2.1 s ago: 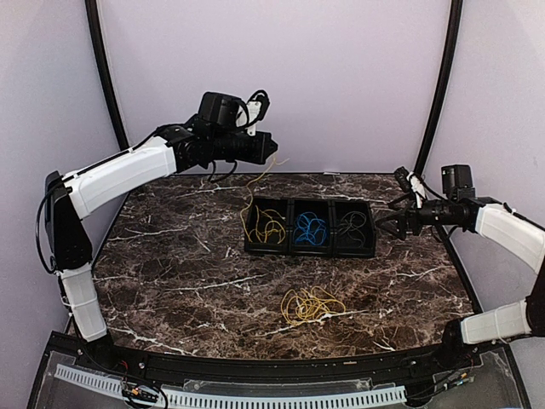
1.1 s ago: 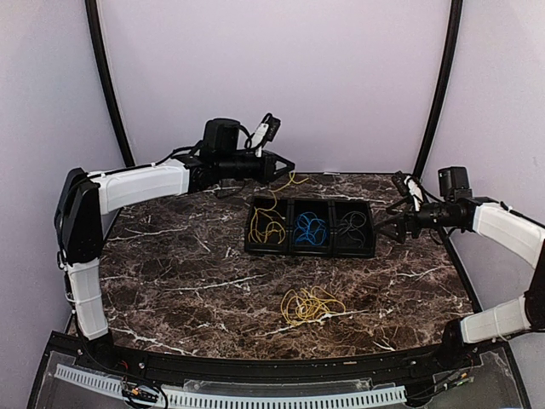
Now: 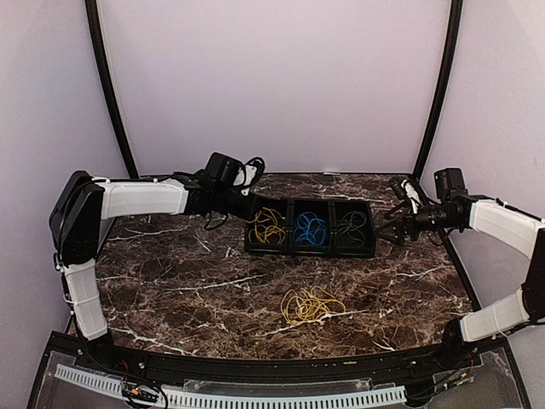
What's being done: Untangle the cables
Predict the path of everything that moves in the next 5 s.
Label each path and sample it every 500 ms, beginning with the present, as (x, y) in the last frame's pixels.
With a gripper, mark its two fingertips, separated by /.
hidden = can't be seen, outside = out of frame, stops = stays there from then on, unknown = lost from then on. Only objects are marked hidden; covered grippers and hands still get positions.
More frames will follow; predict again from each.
yellow cable: (309, 306) (309, 306) (309, 306) (309, 306) (309, 306) (310, 306) (308, 284) (307, 273) (287, 238) (269, 210) (256, 190)
yellow cable: (313, 306) (313, 306) (313, 306) (313, 306) (313, 306) (313, 306) (311, 291) (310, 284) (286, 277) (265, 261) (252, 244)
robot's left gripper: (261, 208)/(262, 208) (267, 214)/(270, 215) (264, 204)/(275, 208) (266, 220)/(279, 225) (279, 287)/(292, 292) (288, 301)/(290, 302) (293, 271)/(293, 271) (297, 249)/(297, 249) (286, 209)/(287, 210) (207, 76)/(208, 76) (250, 121)/(250, 121)
robot's right gripper: (375, 232)/(385, 217) (375, 233)/(385, 218) (374, 234)/(385, 219) (375, 234)/(385, 218) (376, 229)/(387, 213) (377, 228)/(388, 211) (361, 226)/(363, 202) (307, 255)/(305, 234) (291, 263)/(291, 261) (296, 269)/(296, 266) (302, 244)/(292, 213)

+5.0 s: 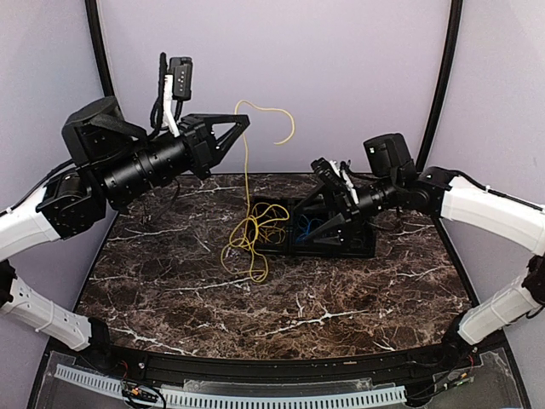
yellow cable: (255, 191) (254, 150) (181, 46) (203, 80) (237, 145) (270, 210) (271, 216) (272, 222) (272, 228) stops
yellow cable: (250, 244) (296, 256) (312, 268) (320, 277) (325, 283) (330, 290) stops
robot's left gripper: (247, 119)/(248, 119) (251, 113)/(251, 113) (160, 16)/(161, 15) (145, 18)/(145, 18) (238, 128)/(239, 128) (261, 169)/(261, 169) (268, 193)/(268, 193) (270, 207)/(270, 207) (271, 213)/(272, 213) (264, 214)/(265, 214) (263, 207)/(274, 208)
robot's right gripper: (305, 243)/(296, 213) (277, 261)/(276, 255) (308, 273)/(308, 273) (328, 284)/(328, 275) (349, 246)/(355, 230) (360, 246)/(368, 229) (363, 245)/(370, 229) (363, 246)/(371, 230) (362, 249)/(370, 233) stops

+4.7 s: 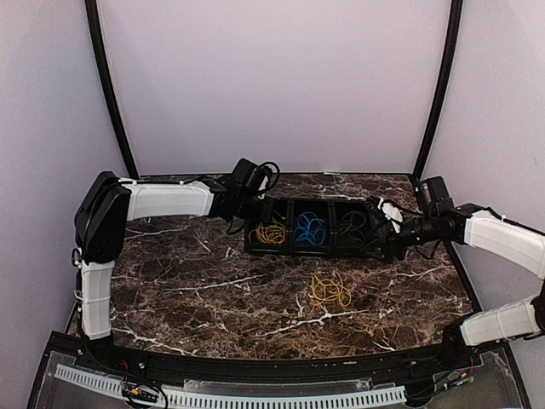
yellow cable: (330, 290) (330, 290) (330, 290) (330, 290) (330, 291) (326, 288) (322, 286) (320, 286) (319, 286) (317, 283) (317, 271)
robot's left gripper: (266, 211)/(271, 211) (268, 204)/(280, 208) (295, 263)/(306, 270) (294, 288)/(305, 293) (293, 287)/(304, 291) (311, 301)/(320, 308) (313, 301)/(320, 306) (302, 300)/(310, 305) (293, 309)/(304, 315) (304, 305)/(314, 304) (297, 304)/(297, 304)
robot's right gripper: (362, 252)/(369, 235) (362, 253)/(368, 236) (355, 266)/(359, 250) (333, 272)/(336, 259) (331, 277)/(331, 276) (329, 266)/(329, 265) (329, 267)/(330, 266) (330, 267)/(330, 266) (331, 261)/(331, 261) (331, 261)/(331, 261) (362, 209)/(362, 208)

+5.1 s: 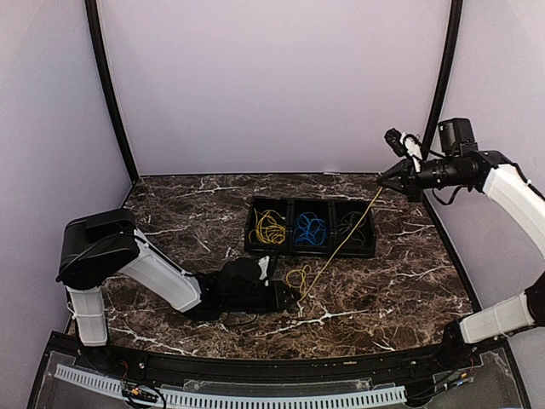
yellow cable: (317, 266) (325, 269) (329, 283) (330, 284) (302, 257) (278, 224) (260, 208) (247, 198) (257, 197) (267, 202) (264, 207)
robot's left gripper: (297, 298)/(300, 298) (290, 285)/(299, 286) (287, 267)/(301, 270) (300, 271)/(308, 274) (278, 250)/(279, 250) (177, 177)/(178, 177) (198, 170)/(199, 170) (221, 121)/(222, 121) (246, 120)/(247, 120) (259, 148)/(259, 148) (258, 143)/(258, 143)
robot's right gripper: (378, 181)/(378, 181) (384, 202)/(384, 201) (382, 240)/(382, 239) (381, 242)/(381, 241) (394, 235)/(394, 234) (422, 223)/(422, 223) (366, 176)/(366, 175) (283, 170)/(284, 170) (271, 197)/(271, 197) (281, 217)/(285, 212) (310, 201)/(317, 192)

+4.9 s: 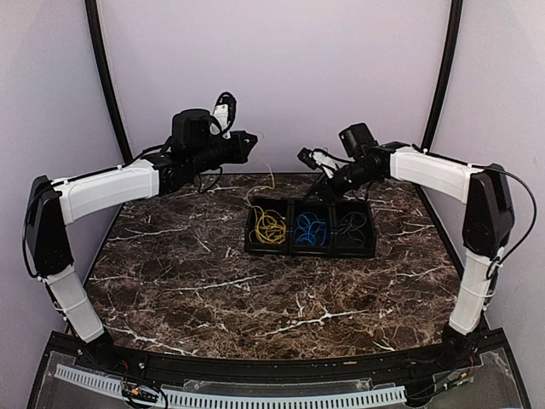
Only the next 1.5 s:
yellow cable: (264, 206) (268, 215) (271, 226) (271, 228)
robot's left gripper: (256, 141)/(257, 141) (268, 181)/(268, 181) (276, 204)/(277, 204) (267, 212)/(278, 211)
robot's right gripper: (304, 202)/(310, 193) (364, 227)/(372, 216) (367, 235)/(375, 223) (377, 217)/(390, 202)

